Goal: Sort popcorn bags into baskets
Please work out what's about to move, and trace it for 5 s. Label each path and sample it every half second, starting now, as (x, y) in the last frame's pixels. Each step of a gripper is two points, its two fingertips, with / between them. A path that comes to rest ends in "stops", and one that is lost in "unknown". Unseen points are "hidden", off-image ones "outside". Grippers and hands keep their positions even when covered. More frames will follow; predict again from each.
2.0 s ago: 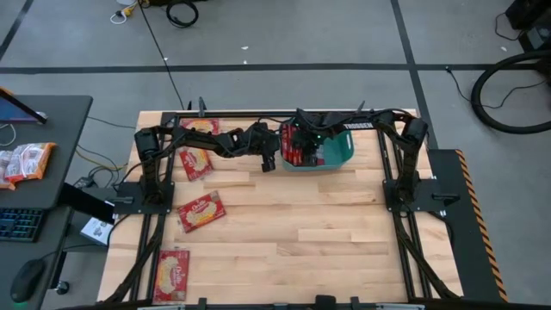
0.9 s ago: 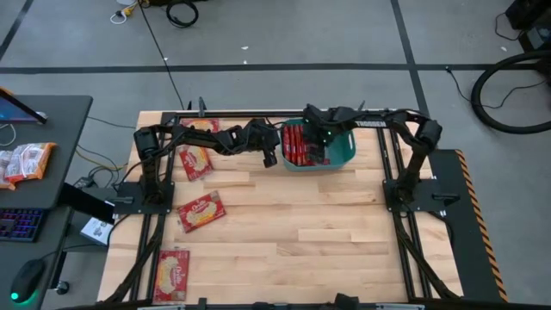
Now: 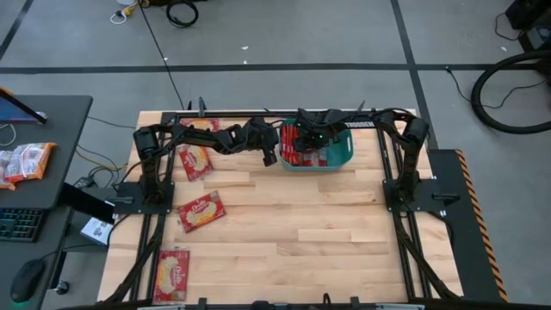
robot's right gripper: (310, 151)/(316, 149) (315, 140)/(315, 140) (309, 140)/(309, 140) (304, 125)/(304, 125) (303, 144)/(304, 144) (302, 143)/(306, 142) (317, 150)/(317, 145) (305, 154)/(305, 148) (314, 146)/(320, 141) (310, 158)/(323, 151) (318, 151)/(319, 151)

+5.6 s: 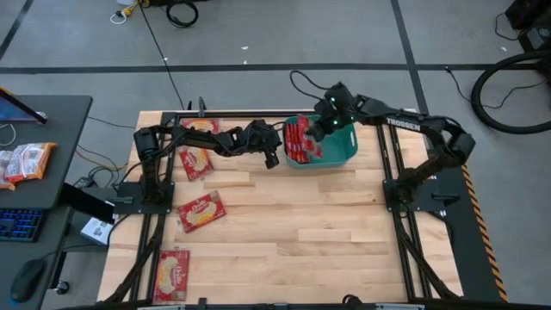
red popcorn bag: (308, 136) (305, 141) (308, 144) (311, 146) (314, 149) (314, 148) (312, 146) (312, 146) (311, 146) (313, 142) (307, 139)
robot's left gripper: (281, 143)/(281, 144) (281, 143)/(281, 143) (279, 140)/(280, 141) (261, 139)/(261, 140) (235, 138)/(238, 141) (268, 132)/(269, 137) (278, 146)/(279, 150) (276, 141)/(277, 146) (276, 141)/(278, 145) (273, 137)/(275, 142) (271, 140)/(272, 144)
robot's right gripper: (306, 133)/(306, 133) (306, 139)/(306, 139) (304, 147)/(305, 144) (304, 143)/(306, 138) (322, 143)/(326, 136) (331, 151)/(337, 146) (329, 147)/(334, 142) (315, 143)/(322, 140) (315, 158)/(320, 155) (317, 143)/(317, 142) (307, 141)/(307, 141)

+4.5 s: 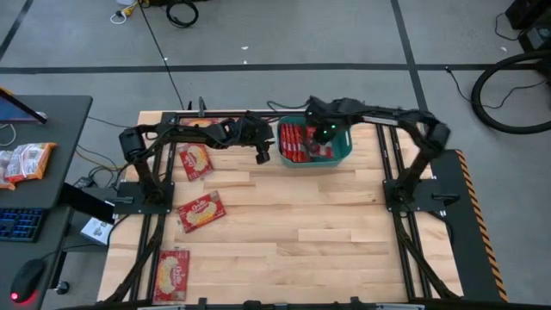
robot's left gripper: (273, 137)/(275, 142) (271, 140)/(272, 144) (271, 140)/(273, 144) (269, 136)/(271, 141) (266, 134)/(268, 138) (255, 132)/(257, 136) stops
robot's right gripper: (317, 143)/(317, 142) (307, 141)/(307, 141) (311, 142)/(311, 142) (329, 144)/(329, 144) (329, 148)/(334, 144) (312, 145)/(325, 141) (313, 151)/(329, 145) (307, 140)/(324, 135) (314, 146)/(329, 141) (319, 150)/(328, 146) (320, 145)/(322, 144)

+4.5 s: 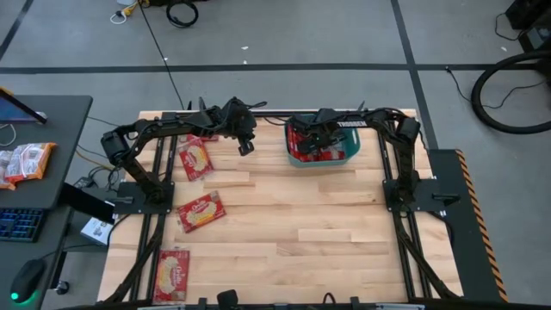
teal basket: (323, 140) (322, 139) (322, 137) (322, 136) (326, 136) (339, 133) (340, 134) (330, 138) (320, 143) stops
red popcorn bag: (318, 143) (319, 139) (321, 136) (329, 133) (331, 132) (341, 128) (346, 128) (340, 131) (335, 135) (337, 141) (332, 145)
robot's left gripper: (253, 131)/(255, 136) (252, 131)/(254, 135) (250, 132)/(252, 137) (249, 127)/(251, 132) (246, 123)/(248, 127) (252, 126)/(254, 130) (258, 130)/(260, 134) (257, 130)/(259, 134) (253, 135)/(255, 139) stops
robot's right gripper: (319, 150)/(328, 146) (320, 145)/(322, 144) (309, 130)/(310, 130) (328, 128)/(329, 127) (325, 136)/(326, 136) (335, 126)/(336, 126) (341, 129)/(342, 129) (311, 139)/(311, 139) (314, 136)/(315, 136) (333, 139)/(334, 139) (331, 131)/(337, 128)

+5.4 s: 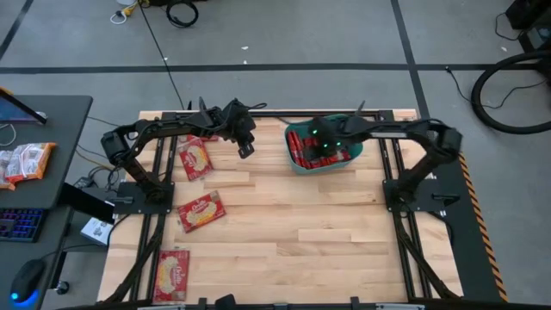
teal basket: (324, 144) (322, 143) (323, 143) (325, 142) (325, 142) (323, 142) (316, 142) (311, 143) stops
red popcorn bag: (333, 146) (332, 145) (333, 144) (336, 143) (337, 143) (334, 143) (327, 143) (322, 144) stops
red popcorn bag: (195, 160) (195, 160) (195, 160) (195, 160) (195, 160) (195, 160) (195, 160) (195, 160) (195, 160) (195, 160) (215, 167)
robot's left gripper: (252, 137)/(254, 141) (253, 138)/(254, 142) (255, 137)/(256, 141) (255, 137)/(256, 141) (255, 137)/(256, 141) (253, 137)/(254, 142) (253, 138)/(255, 142) (226, 141)/(229, 145) (190, 147)/(195, 149) (188, 164)/(193, 165) (209, 180)/(213, 180)
robot's right gripper: (311, 156)/(318, 154) (308, 160)/(315, 158) (312, 156)/(313, 156) (329, 146)/(329, 146) (310, 155)/(318, 152) (309, 153)/(315, 151) (290, 147)/(292, 146) (302, 127)/(304, 126) (320, 124)/(322, 121) (329, 124)/(331, 121) (334, 129)/(336, 126)

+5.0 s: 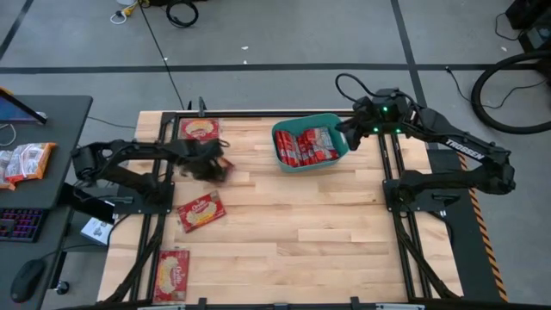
red popcorn bag: (215, 167) (244, 186) (244, 186) (247, 191) (269, 196) (274, 194) (279, 193) (285, 192) (288, 192) (285, 200) (313, 133)
robot's left gripper: (209, 180)/(213, 180) (238, 175)/(240, 180) (243, 157)/(245, 162) (221, 191)/(223, 195) (247, 214)/(250, 217) (247, 196)/(250, 199) (269, 174)/(271, 178) (270, 178)/(272, 183) (273, 181)/(274, 185) (268, 170)/(269, 174) (261, 145)/(264, 149)
robot's right gripper: (334, 129)/(336, 126) (318, 155)/(319, 152) (297, 200)/(298, 196) (301, 218)/(302, 214) (293, 228)/(297, 224) (283, 199)/(295, 190) (313, 215)/(327, 209) (306, 196)/(315, 195) (286, 196)/(292, 195) (287, 201)/(288, 200) (327, 142)/(329, 140)

